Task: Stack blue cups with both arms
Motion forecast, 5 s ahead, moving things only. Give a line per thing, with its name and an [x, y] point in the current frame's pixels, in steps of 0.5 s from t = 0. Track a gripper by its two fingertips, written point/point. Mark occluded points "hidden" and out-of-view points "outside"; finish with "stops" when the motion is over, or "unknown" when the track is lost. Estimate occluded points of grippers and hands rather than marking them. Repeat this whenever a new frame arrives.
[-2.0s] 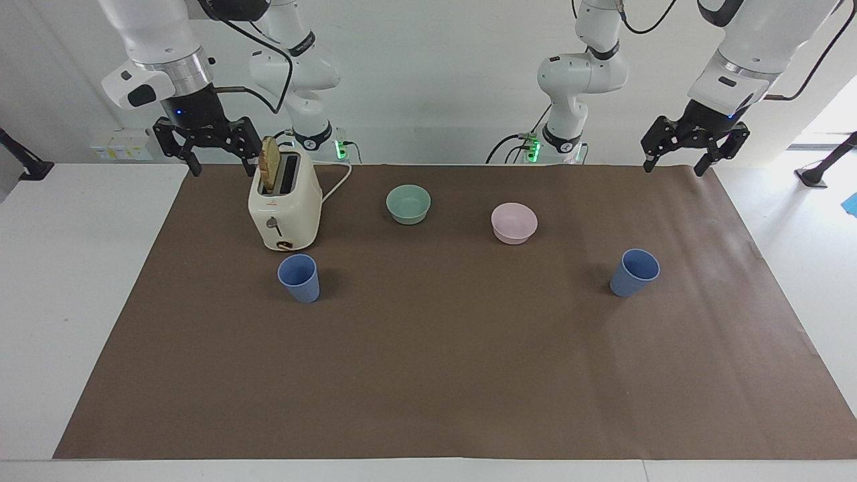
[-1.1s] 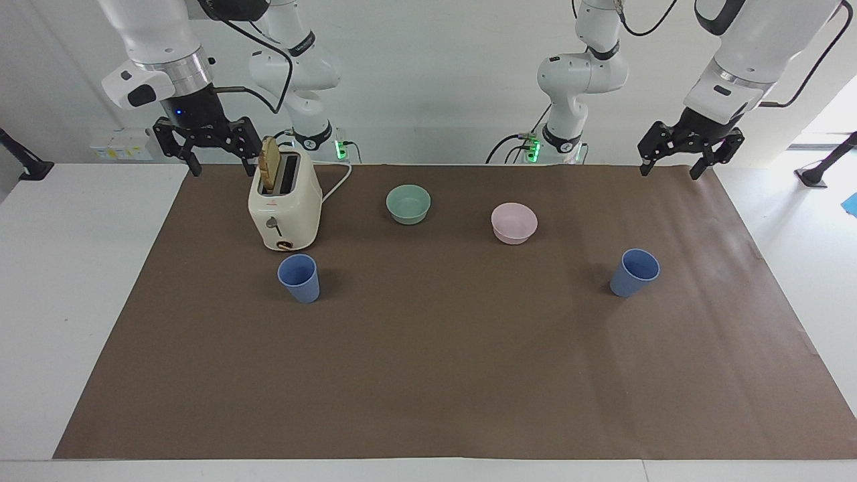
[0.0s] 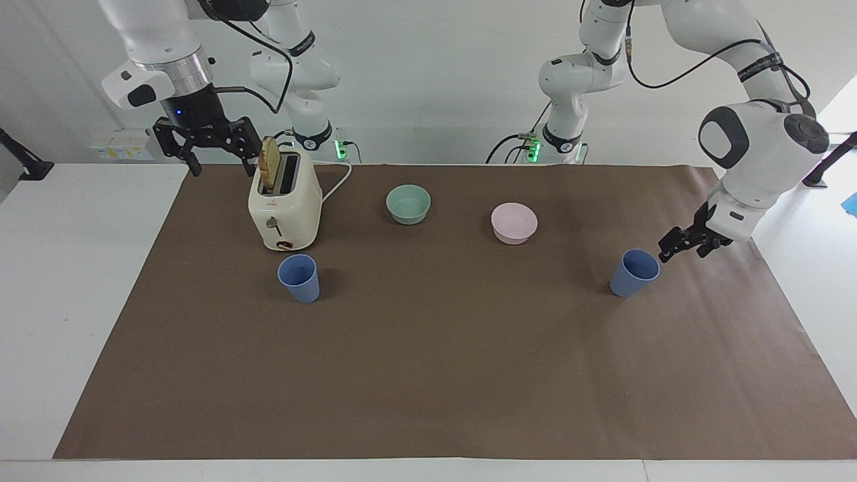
blue cup: [635, 272] [635, 272] [635, 272] [638, 272] [607, 271] [503, 267] [467, 276] [458, 276] stops
robot's left gripper: [666, 260]/[702, 255] [645, 276]/[677, 269] [645, 276]/[664, 272] [653, 273]/[654, 273] [619, 271]/[621, 271] [517, 266]/[518, 265] [478, 275]/[479, 275] [468, 279]/[477, 277] [492, 278]/[530, 269] [577, 251]/[619, 246] [632, 235]/[676, 233]
robot's right gripper: [200, 173]/[250, 173] [200, 173]/[250, 173] [200, 173]/[250, 173] [200, 173]/[250, 173] [200, 173]/[250, 173] [200, 173]/[250, 173] [200, 173]/[250, 173] [205, 176]/[254, 176] [224, 227]/[268, 228] [241, 271]/[281, 272] [253, 279]/[292, 279]

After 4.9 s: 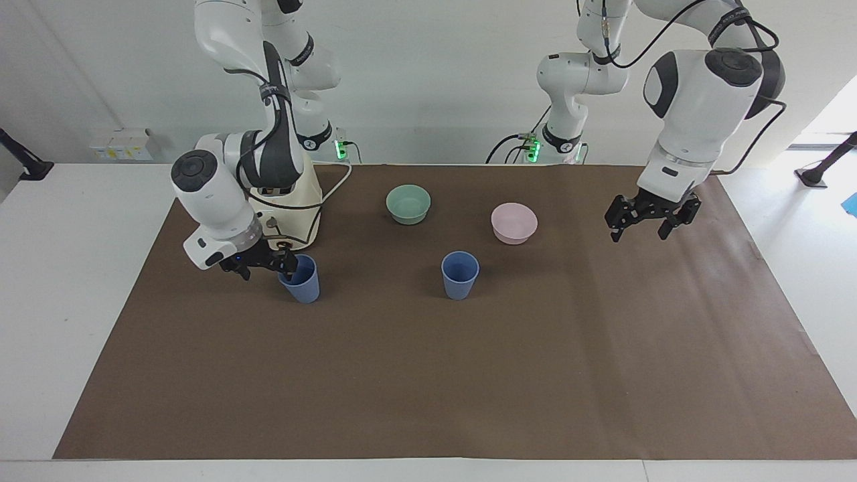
blue cup: [299, 277] [300, 279] [298, 285] [321, 267] [404, 240] [450, 229] [463, 247] [462, 253] [461, 253] [461, 257] [461, 261]
robot's left gripper: [618, 239]/[662, 236] [665, 224]/[710, 226] [691, 198]/[740, 201] [679, 170]/[731, 174] [674, 171]/[725, 176] [668, 167]/[717, 173] [665, 161]/[714, 167] stops
robot's right gripper: [249, 277]/[288, 278] [263, 283]/[293, 283] [280, 286]/[282, 286] [300, 267]/[302, 267] [391, 237]/[393, 237] [432, 222]/[434, 222] [446, 247]/[449, 247] [442, 252]/[445, 252] [440, 249]/[442, 249] [442, 250]/[444, 250] [442, 256]/[444, 256]

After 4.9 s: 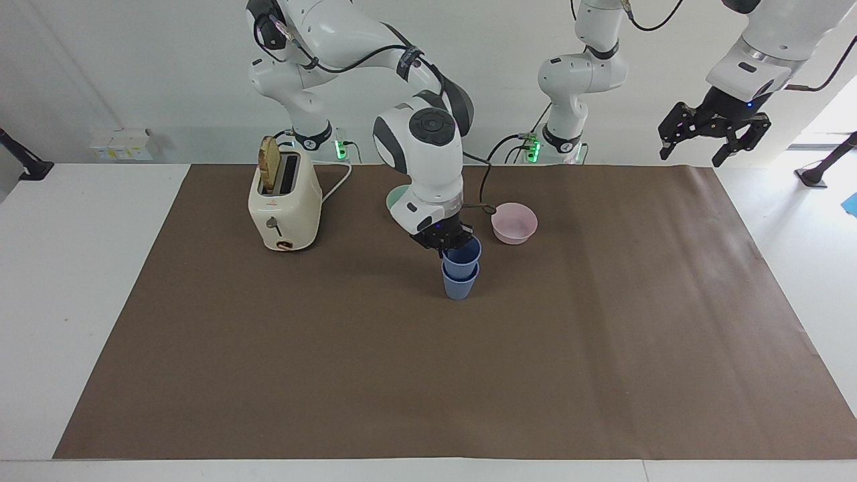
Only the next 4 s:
robot's right gripper: [442, 256]/[444, 256] [439, 258]/[445, 258] [425, 258]/[454, 260] [352, 250]/[397, 253] [265, 235]/[314, 234] [217, 212]/[269, 214] [227, 194]/[277, 193] [213, 183]/[264, 182] [203, 174]/[254, 172]

